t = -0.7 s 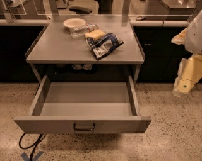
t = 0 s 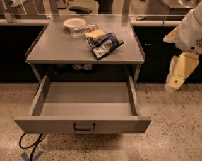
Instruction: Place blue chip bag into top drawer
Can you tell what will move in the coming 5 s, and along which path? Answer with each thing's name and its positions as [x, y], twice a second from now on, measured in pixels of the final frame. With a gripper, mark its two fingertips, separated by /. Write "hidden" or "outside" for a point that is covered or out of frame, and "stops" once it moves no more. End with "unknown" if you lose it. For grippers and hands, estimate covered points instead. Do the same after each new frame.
blue chip bag: [104, 46] [104, 46] [104, 46] [104, 46] [104, 46] [103, 47] [102, 48] [99, 48] [98, 49] [97, 51] [97, 54]
yellow two-finger gripper: [169, 90]/[164, 40] [148, 78]/[145, 39] [127, 66]/[126, 38] [111, 58]/[111, 37] [104, 56]/[106, 37] [104, 56]/[106, 38] [104, 54]/[106, 40] [105, 51]/[106, 43] [106, 48]/[106, 45] [106, 50]/[106, 46] [107, 52]/[107, 48]

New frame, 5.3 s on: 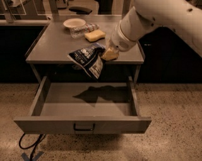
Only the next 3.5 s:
blue chip bag: [91, 59] [91, 80] [91, 87] [98, 94] [105, 99] [106, 97] [106, 97] [105, 101]
yellow two-finger gripper: [102, 58]/[103, 54] [102, 78]/[103, 74] [102, 84]/[103, 80] [108, 92]/[109, 89] [113, 101]/[115, 97] [113, 99]/[114, 96] [113, 99]/[115, 96] [111, 102]/[113, 94]

